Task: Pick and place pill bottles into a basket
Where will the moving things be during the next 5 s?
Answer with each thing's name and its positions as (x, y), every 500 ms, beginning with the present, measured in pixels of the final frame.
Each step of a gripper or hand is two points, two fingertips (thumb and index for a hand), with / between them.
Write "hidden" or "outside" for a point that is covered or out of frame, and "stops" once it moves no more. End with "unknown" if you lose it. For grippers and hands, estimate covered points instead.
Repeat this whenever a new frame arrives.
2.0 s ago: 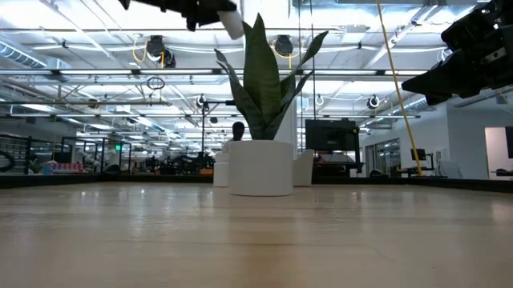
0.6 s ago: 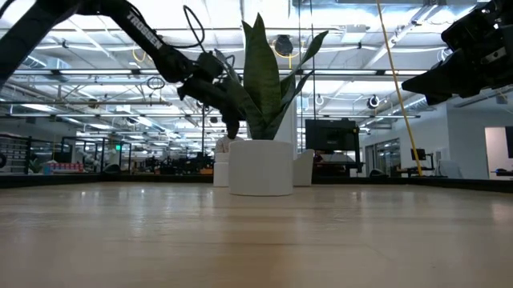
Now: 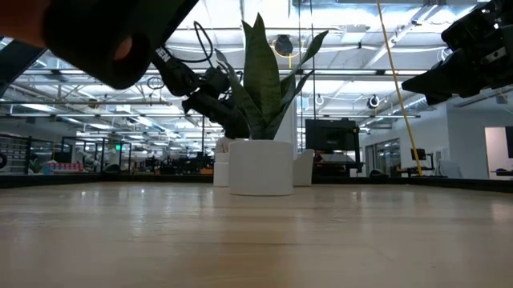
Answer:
human hand: (124, 48)/(144, 0) (97, 104)/(118, 41) (80, 123)/(100, 60) outside outside outside outside outside outside outside outside
robot's left gripper: (263, 138)/(265, 134) (261, 149)/(264, 146) (258, 155)/(261, 152) (259, 153)/(261, 151) (249, 136)/(250, 134) (229, 116)/(231, 115) (242, 95)/(243, 93) (253, 59)/(253, 56) (257, 54)/(258, 46) (268, 39)/(268, 28) (262, 25)/(260, 14)
robot's right gripper: (405, 87)/(404, 87) (405, 87)/(404, 87) (405, 87)/(404, 87) (405, 87)/(404, 87) (405, 87)/(404, 87) (405, 86)/(404, 87) (405, 87)/(404, 87) (394, 44)/(393, 44) outside outside outside

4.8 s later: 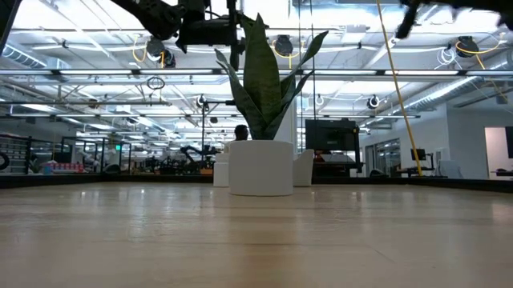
robot's left gripper: (268, 37)/(269, 26) (239, 30)/(241, 19) (189, 47)/(187, 35) (162, 64)/(160, 55) (159, 79)/(157, 71) (158, 82)/(156, 75) stops
robot's right gripper: outside outside/(329, 8) (304, 24)/(306, 36) outside/(288, 5) (248, 51)/(255, 62) (242, 107)/(251, 116) (219, 93)/(226, 105) (228, 111)/(240, 123) (236, 122)/(252, 135) (243, 144)/(261, 156) (248, 155)/(266, 165)

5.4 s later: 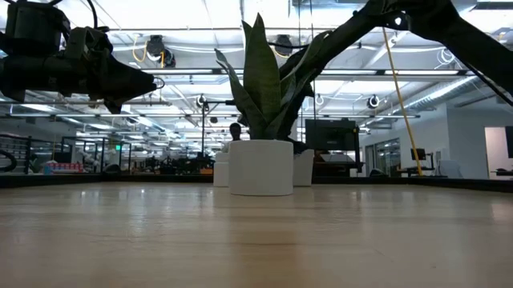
robot's left gripper: (157, 86)/(155, 78) (158, 85)/(155, 77) (158, 85)/(155, 77) (158, 85)/(155, 77) (158, 85)/(155, 77) (158, 85)/(155, 78) (158, 86)/(155, 77) (158, 85)/(155, 77) (158, 85)/(155, 77) (158, 86)/(155, 77) (158, 79)/(155, 68)
robot's right gripper: (250, 161)/(268, 170) (251, 165)/(269, 172) (252, 169)/(270, 176) (256, 174)/(267, 178) (254, 167)/(259, 169) (248, 163)/(259, 168) (246, 173)/(265, 182) (249, 175)/(264, 181) (246, 173)/(258, 178) (246, 172)/(255, 176) (245, 141)/(254, 145)

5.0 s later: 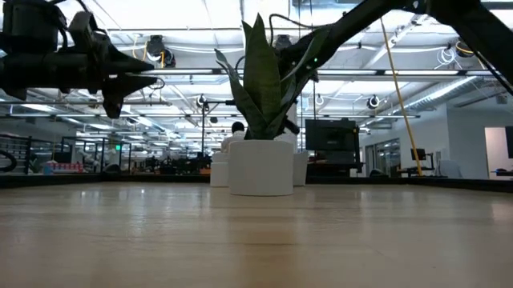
white pill bottle: (247, 139) (247, 69) (253, 17) (256, 0) (255, 1) (255, 0) (255, 0) (253, 0) (250, 0) (248, 0) hidden
robot's left gripper: (158, 79)/(155, 68) (156, 69)/(155, 56) (166, 62)/(165, 45) (200, 20)/outside outside (234, 15)/outside (232, 18)/outside (235, 11)/outside (234, 6)/outside outside outside
robot's right gripper: (245, 141)/(254, 145) (249, 85)/(257, 94) (269, 8)/(271, 26) outside/(264, 9) outside/(270, 14) outside/(276, 10) outside/(276, 9) outside/(265, 8) outside/(258, 8) outside/(257, 5) outside/(281, 3)

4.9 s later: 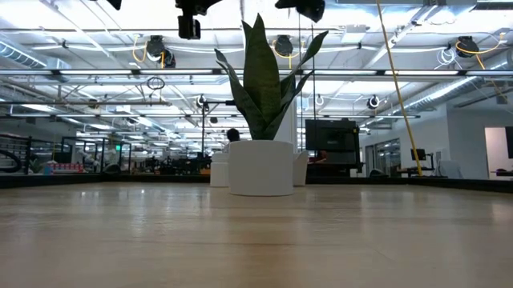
robot's left gripper: outside outside outside outside outside (240, 2)/outside (240, 5)/outside (240, 5)/outside (240, 7)/outside (240, 9)/outside (239, 15)/outside
robot's right gripper: outside/(278, 4) outside outside outside/(296, 9) outside/(287, 16) outside outside/(258, 5) outside/(261, 20) outside/(254, 27) stops

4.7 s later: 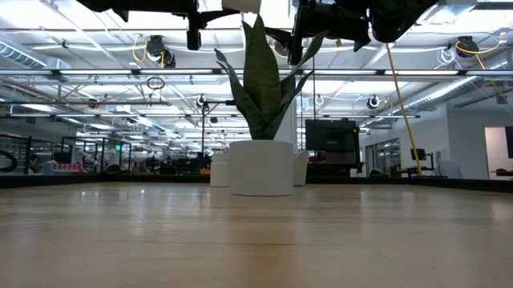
white pill bottle: (242, 0) (242, 3) (240, 3) (241, 5) hidden (283, 75) (287, 122) hidden hidden hidden hidden
robot's left gripper: (240, 9)/outside (239, 15)/outside (239, 15)/outside (236, 18)/outside (194, 50)/(201, 31) (168, 82)/(176, 71) stops
robot's right gripper: outside/(255, 23) outside/(254, 22) outside/(253, 15) (258, 0)/(255, 16) (275, 33)/(278, 47) (278, 64)/(285, 72) (286, 115)/(292, 118) (285, 149)/(291, 150) (283, 159)/(290, 159) (281, 150)/(290, 151) (274, 91)/(277, 92)

